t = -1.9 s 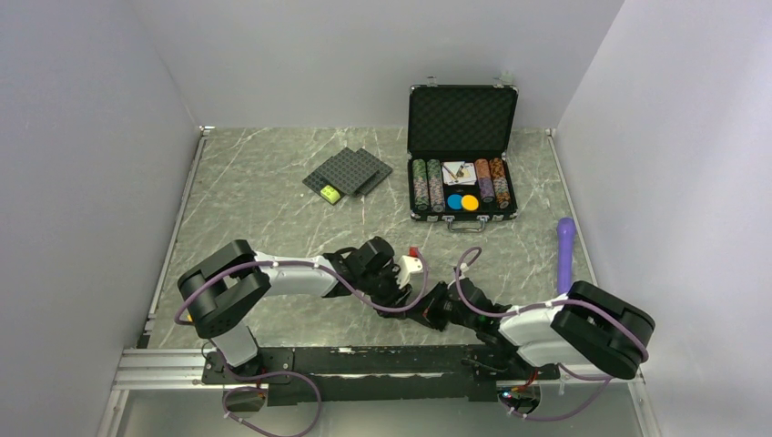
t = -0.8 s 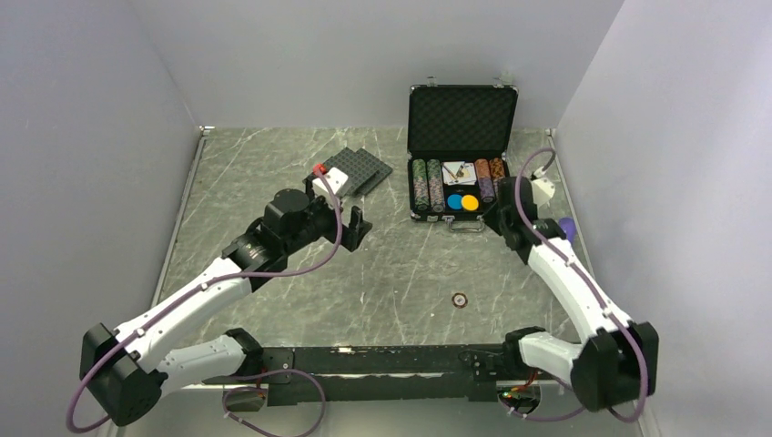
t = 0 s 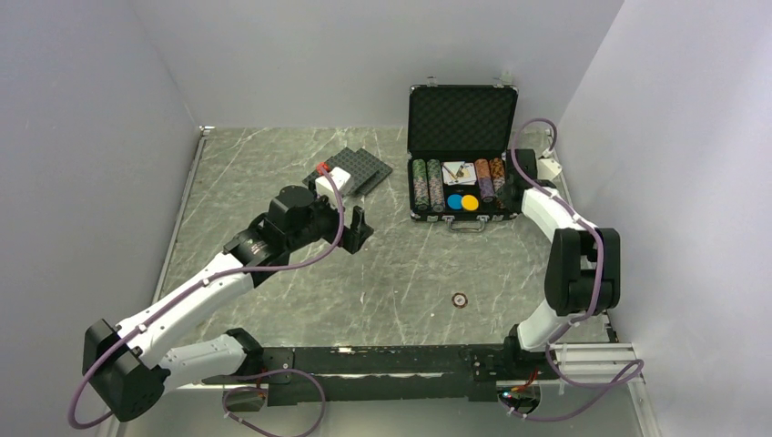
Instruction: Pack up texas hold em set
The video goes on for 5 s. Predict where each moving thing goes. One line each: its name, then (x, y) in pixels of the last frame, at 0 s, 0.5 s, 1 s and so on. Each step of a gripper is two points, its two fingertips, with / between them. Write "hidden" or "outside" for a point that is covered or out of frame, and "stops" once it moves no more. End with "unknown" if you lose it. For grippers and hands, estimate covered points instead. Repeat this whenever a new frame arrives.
orange and black poker chip: (460, 299) (460, 299) (460, 299) (460, 299) (460, 299) (460, 299) (460, 299) (457, 298) (435, 296) (406, 293) hidden
robot's left gripper: (344, 210)/(372, 230) (344, 210)/(372, 230) (345, 210)/(373, 230) (345, 209)/(373, 230) (354, 216)/(378, 241) (359, 220)/(382, 246) (359, 221)/(383, 247) (360, 221)/(383, 248) (360, 221)/(383, 248) (360, 221)/(383, 248) (376, 245)/(391, 276)
robot's right gripper: (508, 200)/(508, 200) (512, 204)/(513, 204) (507, 195)/(511, 201) (500, 181)/(513, 195) (462, 244)/(482, 255) (452, 282)/(472, 291) (454, 296)/(470, 303) (451, 294)/(468, 301) (436, 289)/(451, 295) (398, 282)/(411, 286) (412, 265)/(431, 270)

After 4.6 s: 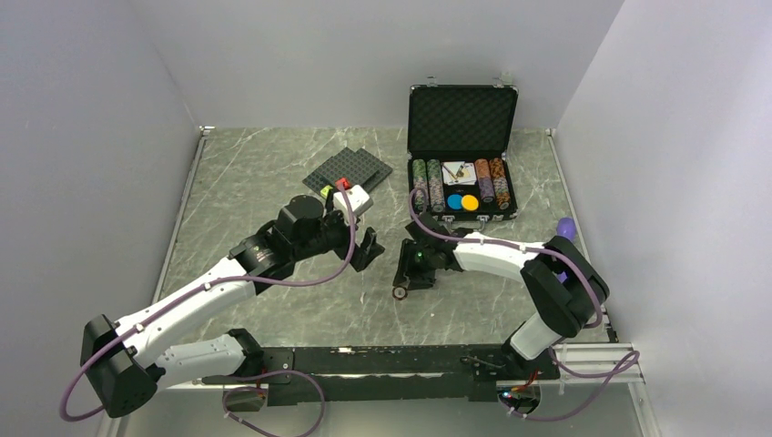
orange and black poker chip: (399, 292) hidden hidden hidden hidden hidden hidden (390, 325) (390, 325) hidden hidden
robot's left gripper: (360, 221)/(384, 248) (383, 258)/(395, 289) (391, 286)/(394, 315) (398, 283)/(401, 312) (402, 286)/(404, 310) (404, 291)/(405, 304) (401, 286)/(403, 298) (399, 288)/(402, 297) (388, 288)/(394, 306) (377, 297)/(383, 329) (383, 301)/(387, 334)
robot's right gripper: (395, 283)/(409, 287) (421, 259)/(440, 265) (429, 282)/(445, 287) (424, 282)/(439, 287) (423, 289)/(437, 294) (420, 288)/(433, 294) (408, 292)/(419, 297) (398, 286)/(405, 293) (398, 288)/(405, 296) (414, 288)/(423, 296) (416, 300)/(426, 308)

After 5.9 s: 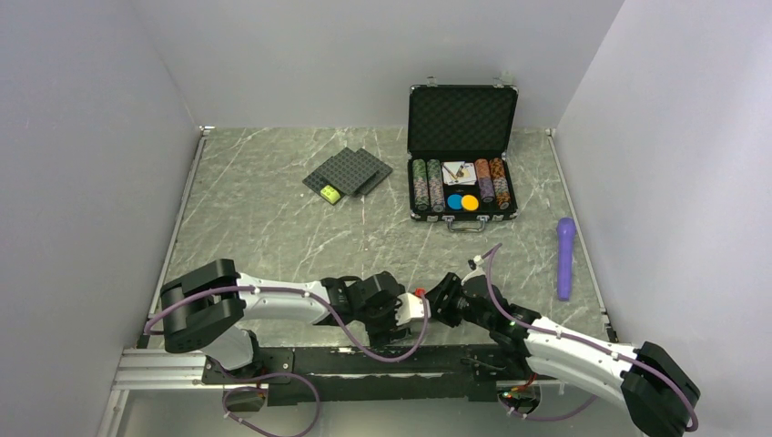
robot's left gripper: (392, 315)/(394, 342) (392, 317)/(395, 336) (392, 321)/(396, 333) (389, 323)/(394, 335) (388, 323)/(394, 334) (387, 324)/(393, 335) (386, 325)/(392, 335) (385, 325)/(391, 336) (379, 324)/(388, 340) (352, 325)/(374, 343) (345, 355)/(364, 363)
robot's right gripper: (414, 301)/(424, 308) (414, 300)/(423, 308) (409, 303)/(418, 310) (405, 306)/(415, 313) (394, 321)/(404, 327) (387, 325)/(396, 333) (384, 326)/(391, 333) (384, 328)/(388, 332) (385, 329)/(388, 332) (379, 315)/(387, 319) (379, 337)/(392, 340)

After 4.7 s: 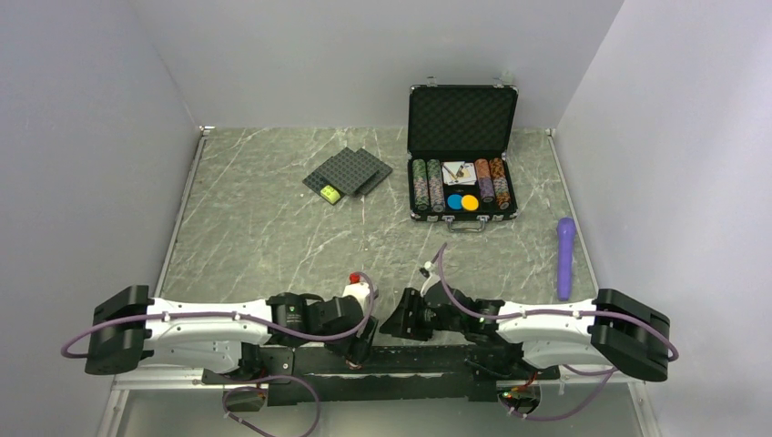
robot's left gripper: (347, 342)/(370, 356) (341, 363)/(359, 370) (348, 365)/(363, 370) (354, 364)/(365, 367) (353, 363)/(362, 365) (355, 365)/(358, 366) (363, 365)/(365, 365) (343, 344)/(361, 351) (340, 335)/(365, 352) (346, 341)/(366, 358) (352, 345)/(369, 357)
robot's right gripper: (380, 329)/(392, 332) (376, 343)/(388, 345) (371, 347)/(382, 348) (366, 354)/(376, 354) (363, 354)/(372, 355) (361, 354)/(369, 354) (363, 355)/(369, 355) (368, 334)/(375, 334) (377, 338)/(385, 338) stops

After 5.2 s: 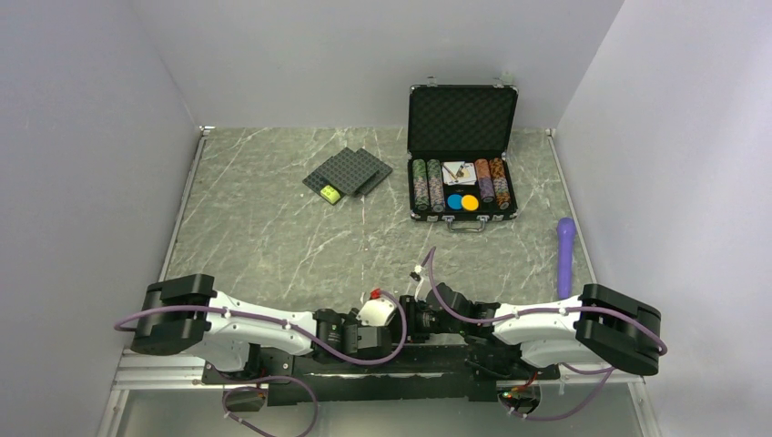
robot's left gripper: (353, 345)/(368, 356) (357, 345)/(367, 351) (355, 341)/(373, 353) (354, 337)/(374, 349) (356, 337)/(374, 348) (356, 336)/(375, 346) (357, 334)/(374, 343) (358, 334)/(374, 341) (360, 335)/(372, 340) stops

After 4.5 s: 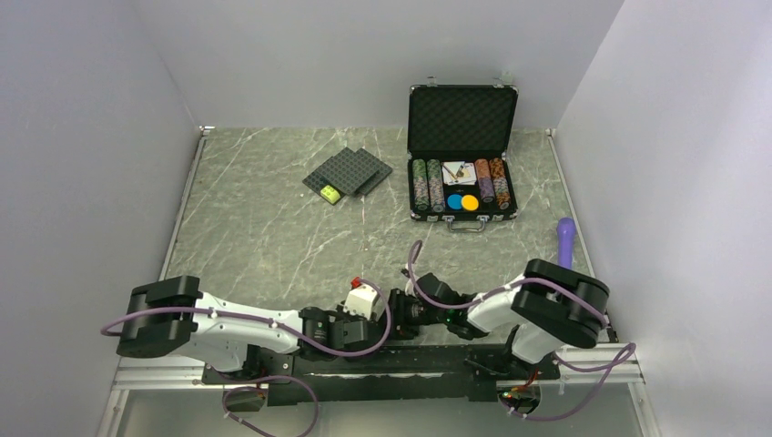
robot's left gripper: (355, 334)/(366, 339) (356, 334)/(367, 338) (357, 334)/(369, 338) (357, 334)/(369, 338) (357, 334)/(369, 338) (357, 334)/(369, 338) (357, 334)/(368, 338) (355, 334)/(371, 342) (350, 329)/(379, 345) (336, 267)/(365, 283) (320, 223)/(350, 240)
robot's right gripper: (369, 334)/(376, 336) (372, 332)/(378, 336) (374, 325)/(380, 330) (366, 324)/(373, 328) (361, 327)/(368, 332) (362, 331)/(365, 333) (364, 333)/(365, 333) (363, 331)/(364, 332) (367, 327)/(367, 327) (418, 240)/(418, 241) (512, 197)/(512, 198)

